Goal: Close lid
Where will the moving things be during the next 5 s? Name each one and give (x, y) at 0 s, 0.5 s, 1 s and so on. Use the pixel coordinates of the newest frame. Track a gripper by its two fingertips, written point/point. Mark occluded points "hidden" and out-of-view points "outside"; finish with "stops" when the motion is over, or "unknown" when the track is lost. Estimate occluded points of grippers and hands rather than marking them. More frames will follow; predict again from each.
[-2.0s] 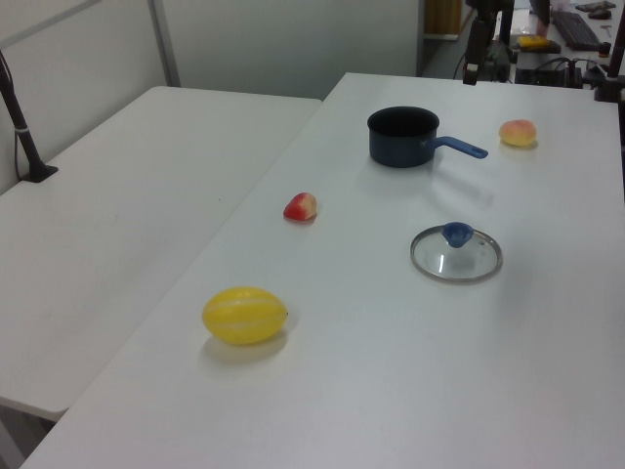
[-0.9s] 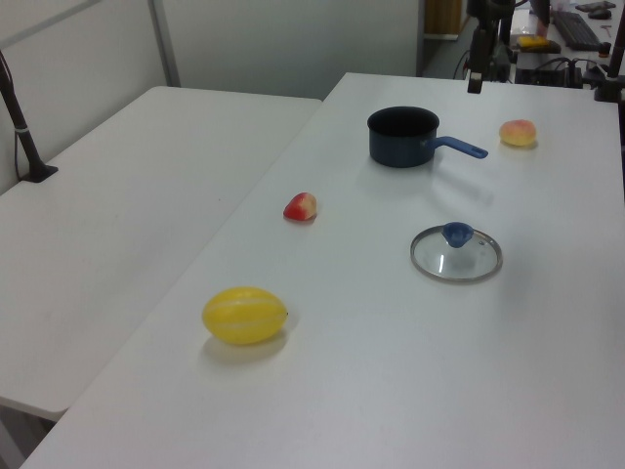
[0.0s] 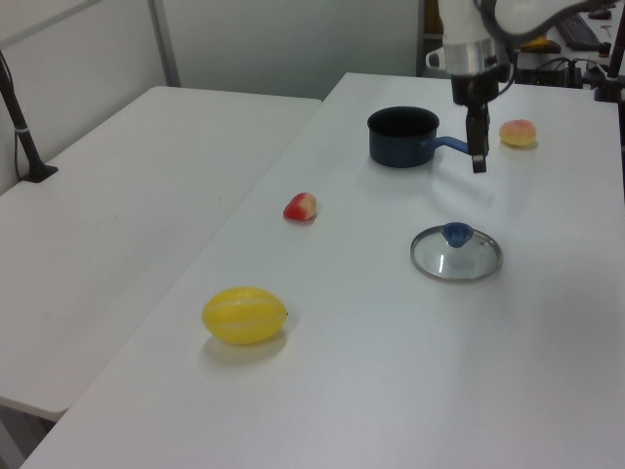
glass lid with blue knob: (456, 252) (456, 252) (456, 252) (456, 252) (456, 252) (457, 254) (456, 227) (443, 175) (436, 107) (429, 83) (411, 93)
gripper: (481, 155)/(478, 174) (470, 184)/(467, 206) (463, 208)/(456, 235) (459, 217)/(453, 245) (459, 229)/(455, 249) (459, 230)/(455, 251) (459, 204)/(454, 224) (447, 149)/(438, 166) (447, 83)/(433, 96) (442, 62)/(424, 72) (425, 77)/(406, 86)

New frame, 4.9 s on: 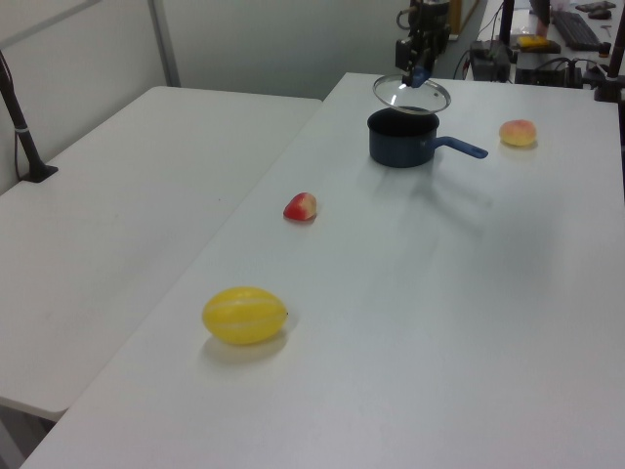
glass lid with blue knob: (412, 93) (405, 93) (403, 103) (402, 111) (403, 113) (403, 115) (402, 119) stops
gripper: (426, 76)/(407, 85) (419, 78)/(401, 87) (416, 88)/(398, 98) (416, 96)/(398, 106) (416, 98)/(398, 108) (416, 100)/(398, 110) (412, 102)/(395, 112) (409, 104)/(392, 114) (413, 94)/(388, 108) (434, 60)/(407, 73) (486, 35)/(460, 44)

